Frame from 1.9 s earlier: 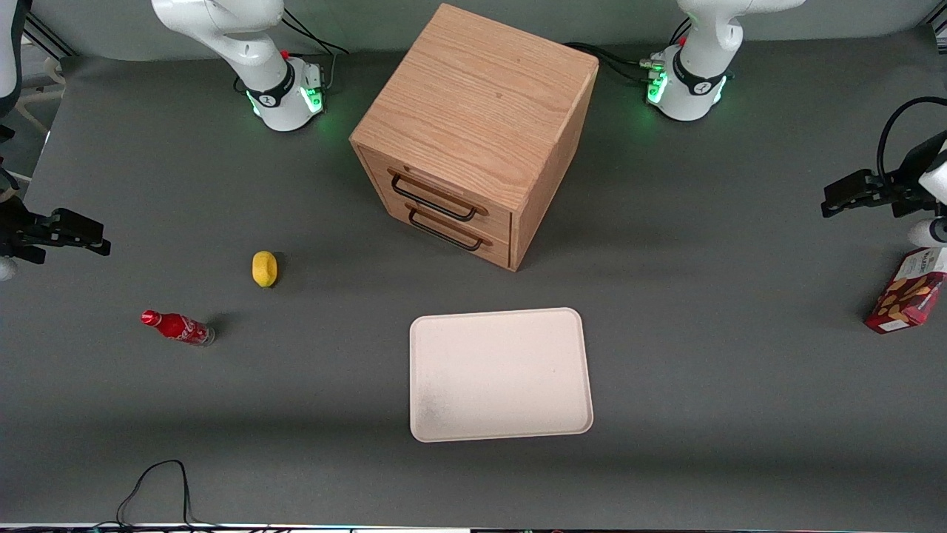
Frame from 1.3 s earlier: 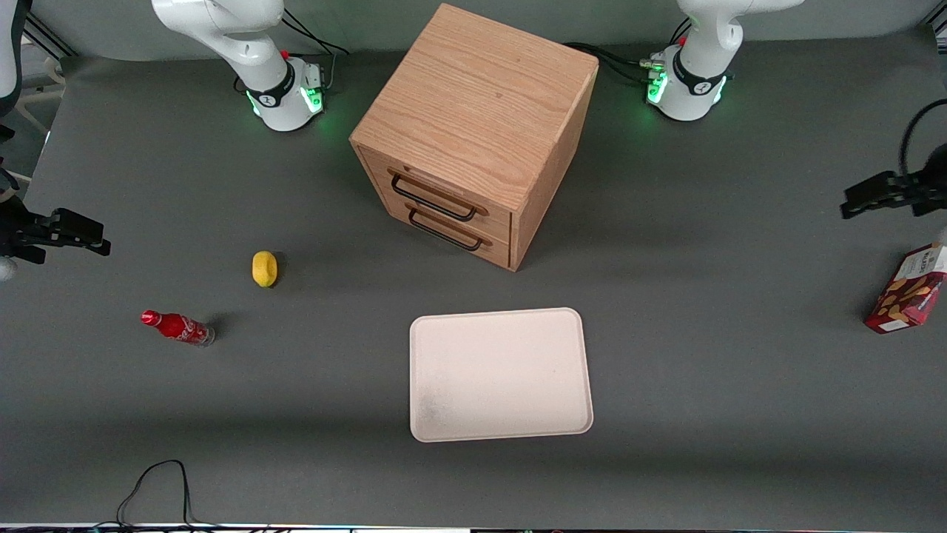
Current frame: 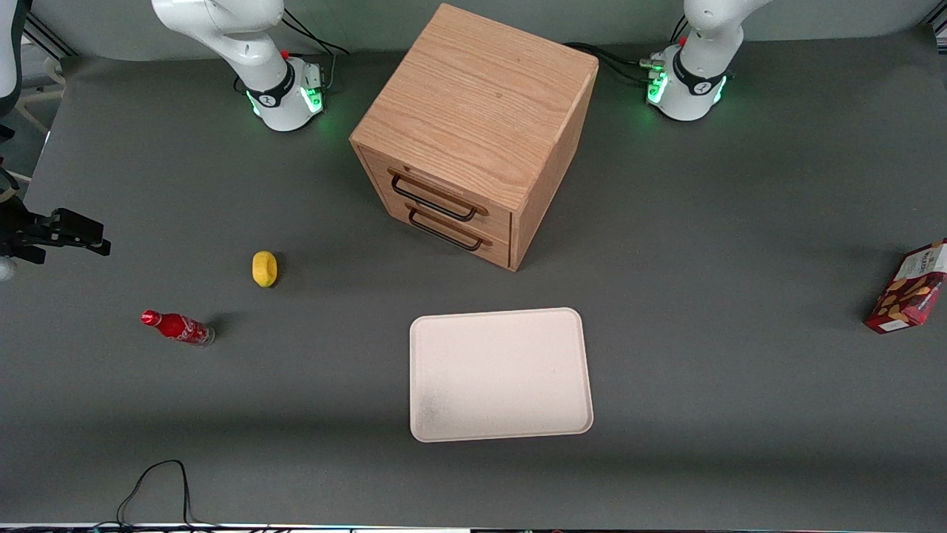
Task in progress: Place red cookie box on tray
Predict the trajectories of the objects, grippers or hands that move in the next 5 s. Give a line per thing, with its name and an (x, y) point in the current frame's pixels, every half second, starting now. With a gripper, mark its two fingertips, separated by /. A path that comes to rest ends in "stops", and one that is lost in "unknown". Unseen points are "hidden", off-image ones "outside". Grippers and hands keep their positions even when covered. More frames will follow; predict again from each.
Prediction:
red cookie box: (910, 289) (910, 289) (910, 289) (910, 289) (910, 289) (910, 289) (931, 290) hidden hidden (937, 269) (840, 277)
gripper: outside outside outside (924, 269)/outside (907, 270)/outside (910, 278)/(928, 288) (930, 286)/(932, 286) outside outside outside (845, 285)/(848, 285)

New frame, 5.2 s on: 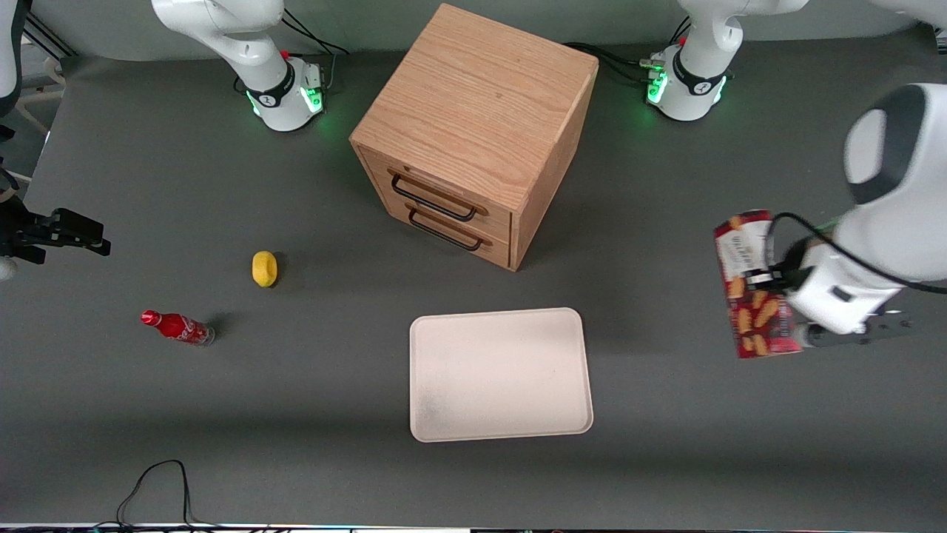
red cookie box: (758, 284) (624, 295) (580, 318) (577, 347) (580, 360) stops
gripper: (758, 286)/(759, 286) (610, 291)/(611, 291) (574, 320)/(576, 320) (573, 355)/(574, 354) (577, 362)/(579, 362) (575, 363)/(577, 363) (563, 367)/(593, 362) (620, 309)/(673, 302) (819, 240)/(887, 241) (844, 258)/(908, 260) (853, 258)/(919, 259)

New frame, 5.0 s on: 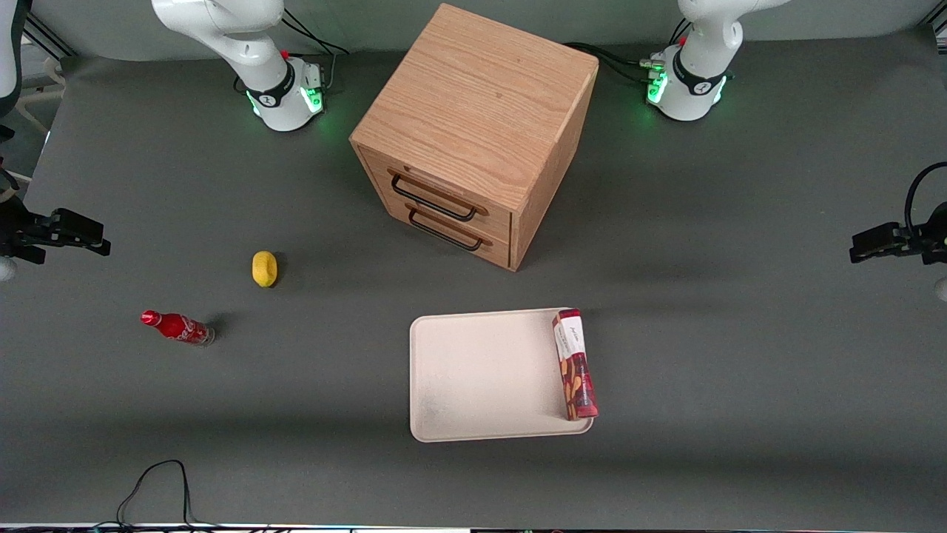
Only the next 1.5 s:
gripper: (853, 257)/(920, 259) (831, 243)/(901, 245) (832, 221)/(899, 221) (823, 219)/(889, 220)

